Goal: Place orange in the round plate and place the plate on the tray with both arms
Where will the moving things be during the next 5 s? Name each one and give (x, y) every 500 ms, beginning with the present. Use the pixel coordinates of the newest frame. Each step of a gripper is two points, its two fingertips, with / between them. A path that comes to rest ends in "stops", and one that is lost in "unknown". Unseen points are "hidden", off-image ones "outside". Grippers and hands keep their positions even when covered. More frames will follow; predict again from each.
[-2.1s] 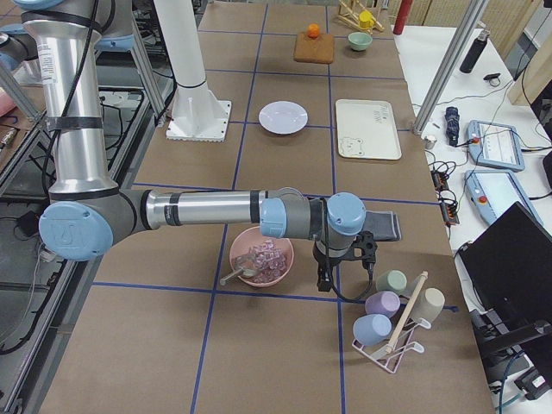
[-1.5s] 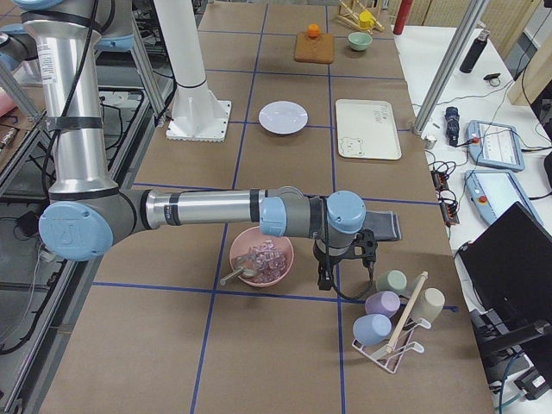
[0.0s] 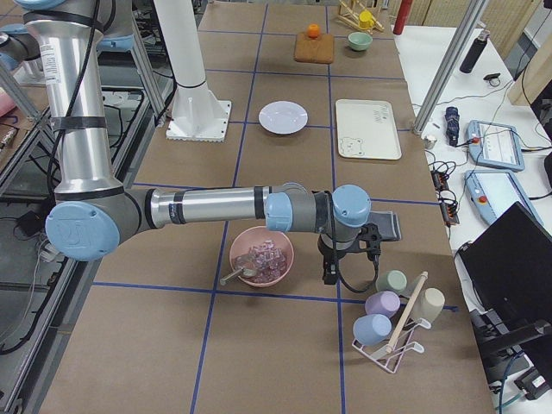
orange: (313, 31) (313, 31) (313, 31) (313, 31) (313, 31) (313, 31) (313, 31) (314, 30) (316, 29) (323, 28) (334, 28)
robot's left gripper: outside/(318, 3) (320, 4)/(319, 12) (317, 16)/(315, 24) (315, 20)/(314, 28) (318, 23)/(317, 31) (317, 27)/(315, 35) (314, 27)/(313, 35) (314, 27)/(313, 35) (315, 28)/(314, 34) (321, 25)/(320, 31) (334, 26)/(334, 32)

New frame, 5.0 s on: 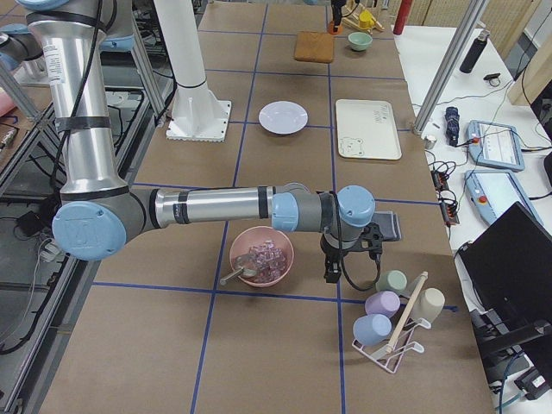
orange: (335, 28) (319, 53) (303, 78) (294, 96) (291, 108) (289, 117) (289, 117) (289, 118) (289, 118) hidden hidden
robot's left gripper: (334, 27)/(335, 34) (328, 52)/(332, 58) (305, 78)/(309, 85) (287, 95)/(289, 104) (285, 109)/(288, 118) (287, 114)/(290, 123) (284, 104)/(287, 115) (290, 84)/(293, 94) (300, 74)/(303, 84) (302, 70)/(306, 80) (304, 68)/(308, 78)
robot's right gripper: (326, 247)/(328, 276) (326, 245)/(328, 274) (327, 244)/(329, 274) (328, 243)/(330, 273) (330, 241)/(332, 270) (330, 241)/(333, 270) (333, 237)/(336, 266) (334, 208)/(337, 235) (316, 167)/(313, 190) (303, 143)/(299, 163) (295, 132)/(292, 151)

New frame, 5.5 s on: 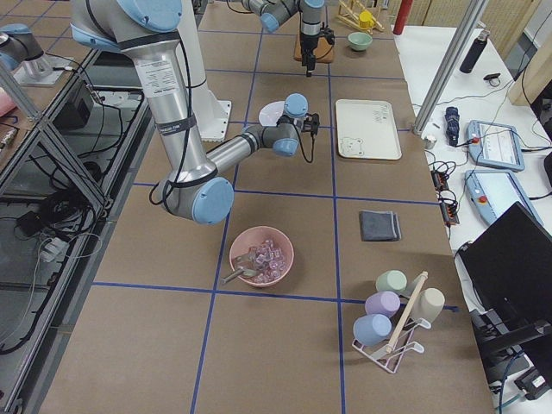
robot's left gripper: (304, 68)/(308, 79) (304, 68)/(308, 79) (304, 69)/(308, 79) (304, 68)/(307, 79) (304, 68)/(307, 79) (304, 68)/(307, 79) (304, 68)/(307, 79) (304, 68)/(307, 79) (304, 69)/(307, 79) (304, 68)/(308, 78) (311, 58)/(314, 68)
robot's right gripper: (290, 126)/(288, 145) (286, 121)/(285, 140) (282, 120)/(282, 139) (282, 118)/(282, 137) (283, 119)/(282, 138) (283, 118)/(283, 137) (284, 118)/(283, 136) (284, 117)/(283, 136) (284, 116)/(284, 132) (285, 120)/(285, 125) (287, 117)/(287, 120)

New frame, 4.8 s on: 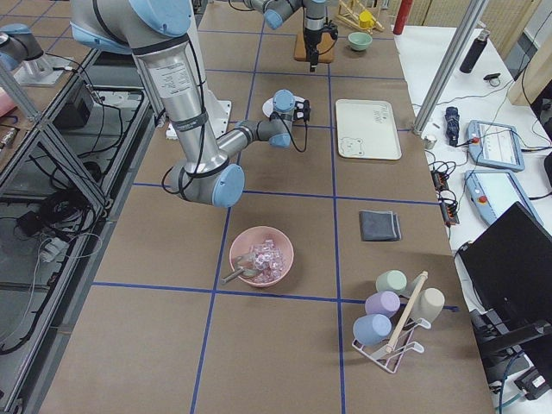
orange: hidden hidden hidden hidden hidden hidden (347, 83) (368, 100) (374, 109) (375, 113) (375, 116)
round white plate: (286, 110) (288, 107) (291, 98) (300, 91) (314, 88) (329, 85) (346, 89) (368, 104) (375, 112) (375, 117) (374, 120)
robot's left gripper: (308, 64)/(312, 74) (313, 53)/(316, 64) (314, 52)/(317, 63) (313, 53)/(316, 63) (314, 49)/(317, 60) (316, 39)/(318, 50) (319, 33)/(321, 45) (320, 30)/(322, 41) stops
robot's right gripper: (286, 119)/(286, 123) (288, 114)/(288, 116) (292, 105)/(292, 106) (298, 93)/(297, 94) (305, 90)/(305, 91) (318, 84)/(318, 86) (338, 87)/(337, 88) (356, 104)/(356, 105) (368, 113)/(368, 114) (368, 114)/(367, 115) (362, 118)/(361, 119)

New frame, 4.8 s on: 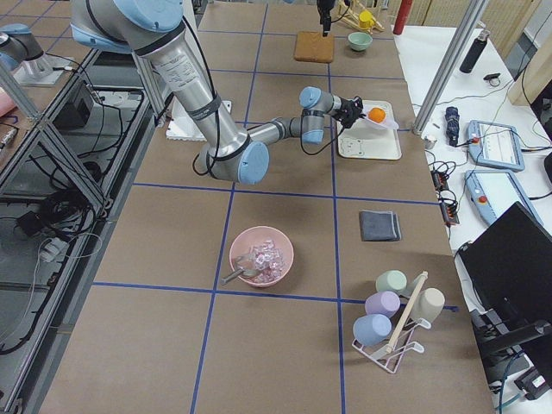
orange: (376, 116) (373, 116) (370, 116) (368, 117) stops
round white plate: (375, 120) (372, 121) (369, 121) (367, 122) stops
robot's left gripper: (322, 26)/(325, 38) (322, 26)/(325, 38) (322, 26)/(325, 38) (322, 26)/(325, 38) (322, 26)/(325, 38) (323, 25)/(326, 37) (324, 20)/(326, 31) (323, 6)/(323, 18) outside/(323, 2) outside outside
robot's right gripper: (364, 116)/(364, 117) (360, 118)/(359, 119) (358, 119)/(357, 120) (356, 121)/(355, 123) (360, 119)/(352, 131) (354, 129)/(345, 147) (349, 148)/(344, 165) (344, 170)/(345, 187) (340, 209)/(347, 231) (329, 244)/(334, 272) (325, 251)/(329, 280)

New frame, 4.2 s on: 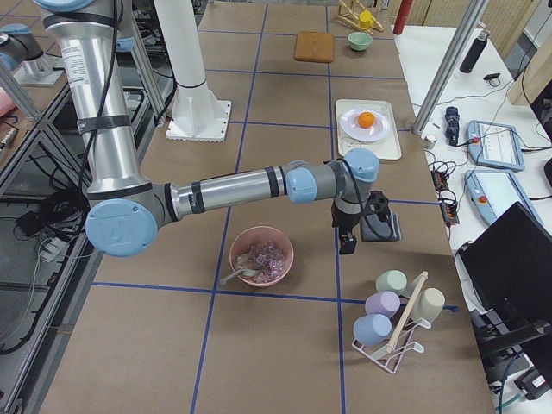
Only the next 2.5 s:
robot's right gripper: (336, 227)/(343, 252) (327, 248)/(331, 277) (322, 254)/(325, 283) (316, 257)/(319, 286) stops

